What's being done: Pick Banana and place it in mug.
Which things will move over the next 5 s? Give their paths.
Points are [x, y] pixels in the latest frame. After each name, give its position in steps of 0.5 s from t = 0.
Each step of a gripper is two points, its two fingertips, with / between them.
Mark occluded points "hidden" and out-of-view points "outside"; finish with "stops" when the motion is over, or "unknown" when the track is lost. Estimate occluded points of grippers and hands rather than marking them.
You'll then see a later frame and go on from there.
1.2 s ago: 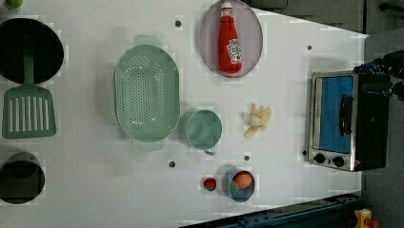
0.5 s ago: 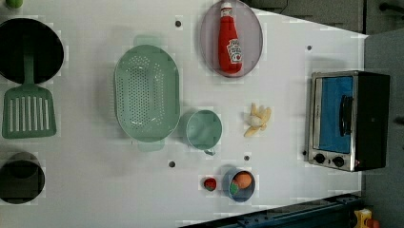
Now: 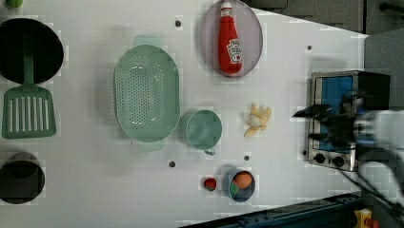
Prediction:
peeled toy banana: [258, 120] [258, 120] [259, 119] [263, 113] [273, 104] [319, 109] [327, 116] [272, 123] [232, 129] [220, 133] [204, 133]
black robot gripper: [292, 116]/[308, 136] [264, 119]/[280, 137] [252, 115]/[266, 131] [252, 120]/[261, 128] [263, 112]/[269, 118] [309, 120]/[317, 128] [317, 130]/[327, 139] [260, 137]/[269, 146] [219, 142]/[228, 150] [211, 138]/[221, 150] [212, 125]/[227, 148]

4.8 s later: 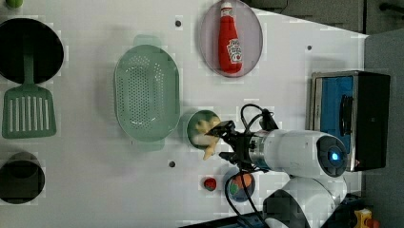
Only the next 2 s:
peeled toy banana: [208, 135] [199, 129] stops
black robot gripper: [205, 134]/[219, 154] [225, 111]/[241, 140] [316, 107]/[330, 139] [382, 113]/[395, 144] [391, 114]/[402, 145]

